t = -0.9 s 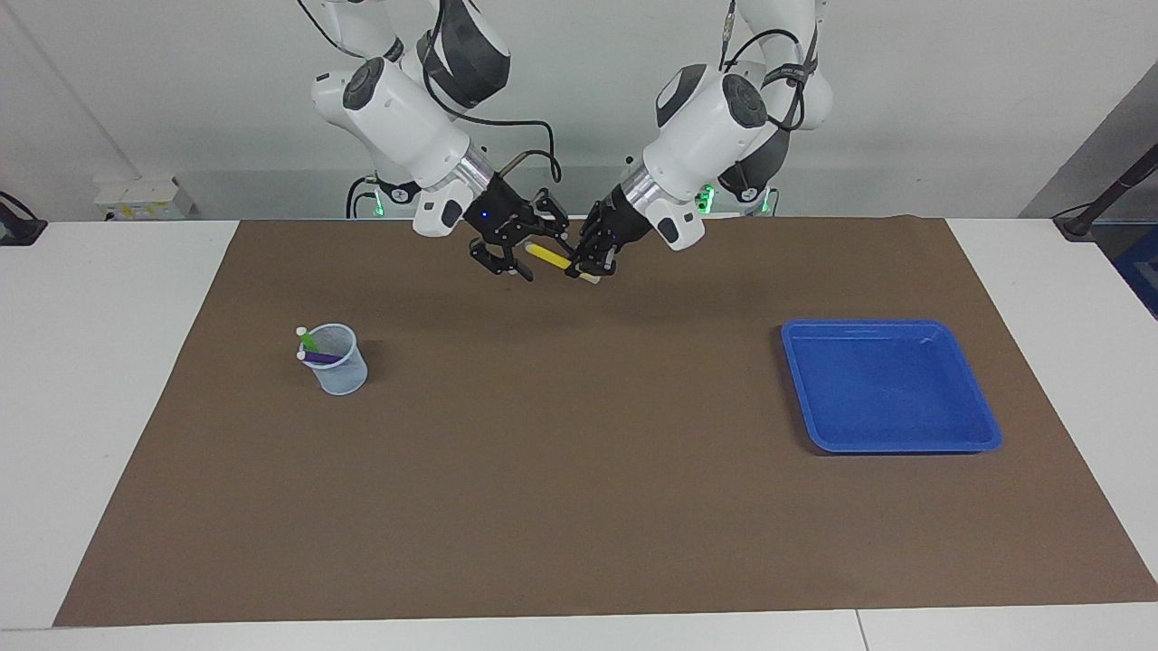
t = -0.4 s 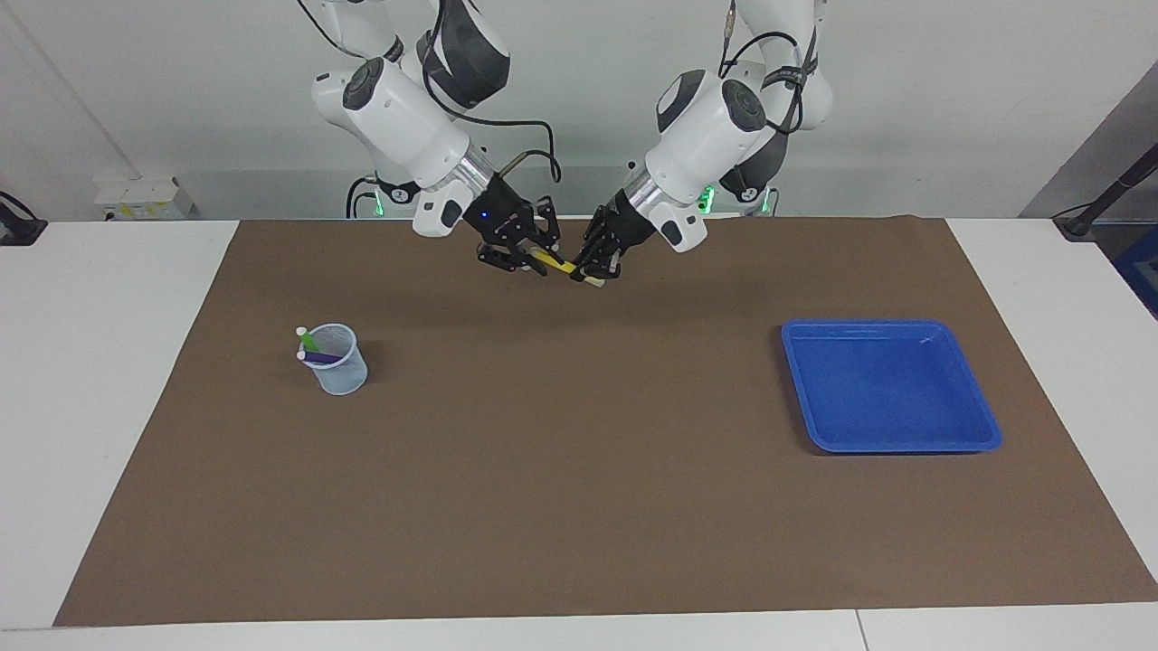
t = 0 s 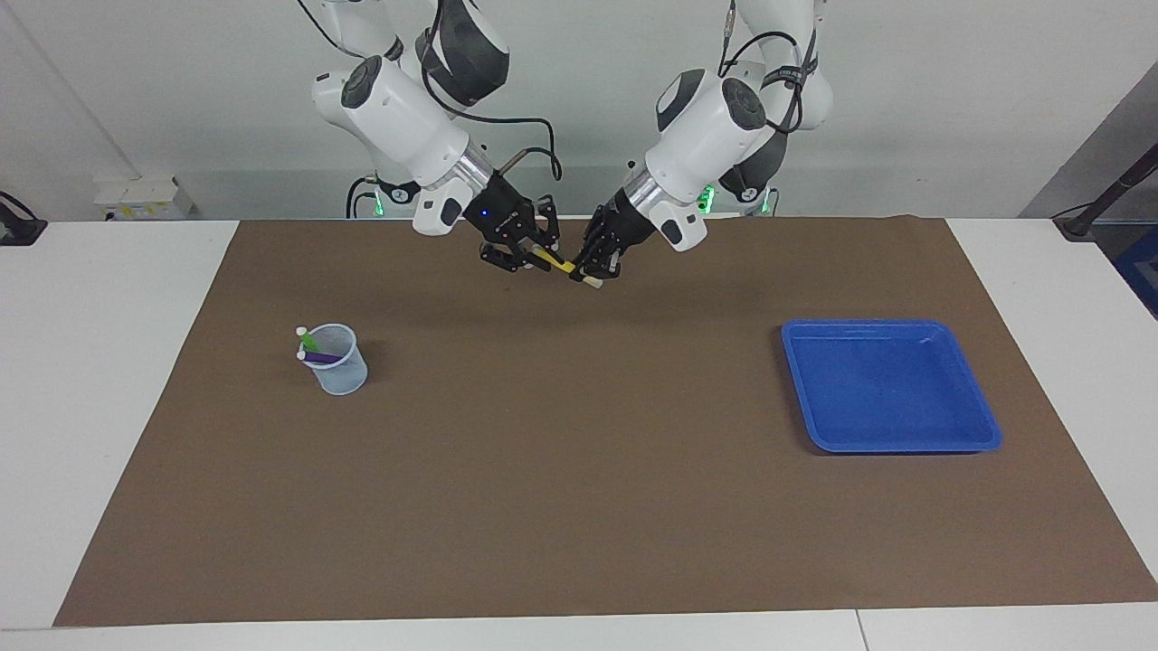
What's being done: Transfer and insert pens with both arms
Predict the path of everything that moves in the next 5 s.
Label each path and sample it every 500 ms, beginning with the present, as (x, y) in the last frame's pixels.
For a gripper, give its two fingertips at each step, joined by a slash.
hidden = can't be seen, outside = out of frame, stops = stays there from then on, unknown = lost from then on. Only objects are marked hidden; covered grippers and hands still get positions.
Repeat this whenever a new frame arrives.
yellow pen: (566, 268) (565, 266) (547, 270) (497, 283) (391, 292) (335, 297) (318, 309) (318, 322) (323, 337) (336, 349) (340, 362)
robot's left gripper: (573, 280)/(573, 272) (572, 278)/(572, 270) (599, 293)/(592, 256) (766, 347)/(729, 303) (942, 353)/(879, 317) (967, 351)/(913, 317) (932, 333)/(919, 301) (890, 312)/(922, 291) (890, 278)/(938, 269) stops
robot's right gripper: (550, 269)/(561, 262) (549, 267)/(560, 260) (524, 274)/(536, 267) (461, 286)/(473, 281) (377, 289)/(391, 286) (316, 295)/(330, 292) (303, 303)/(317, 301) (306, 314)/(320, 312) (306, 331)/(320, 329) (293, 330)/(333, 326) (274, 321)/(333, 315)

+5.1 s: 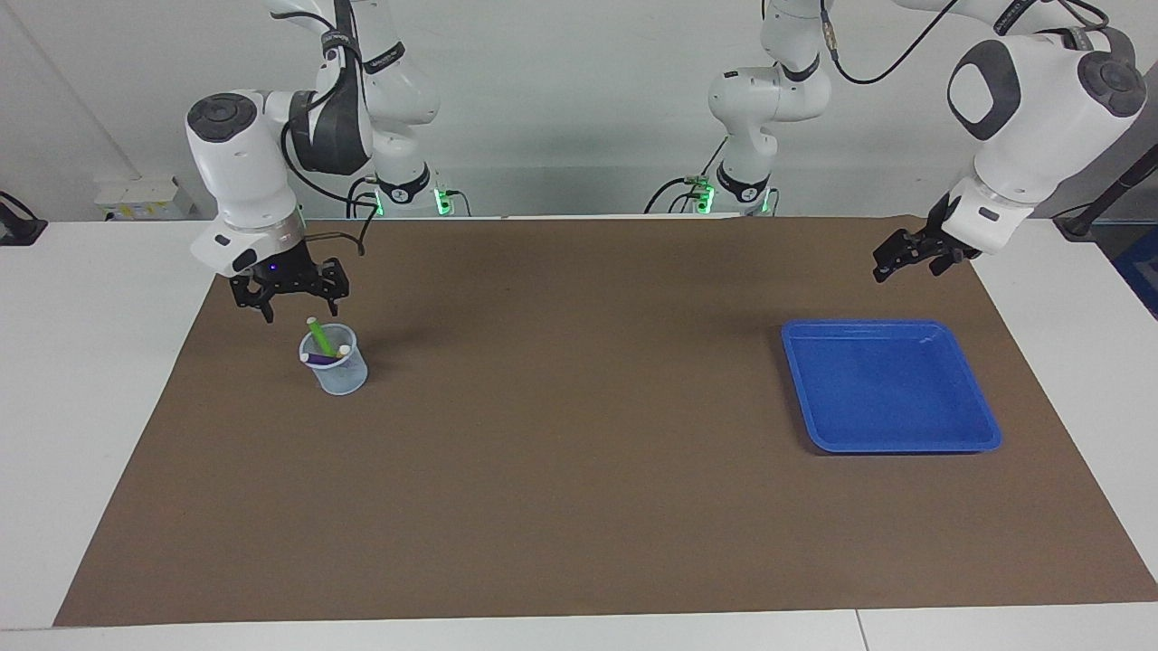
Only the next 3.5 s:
robot's right gripper: (272, 318)/(332, 312) (249, 314)/(314, 308) (224, 302)/(294, 296) (213, 289)/(285, 283) (222, 284)/(292, 278) (241, 278)/(308, 275) (235, 266)/(303, 264) (236, 266)/(304, 264)

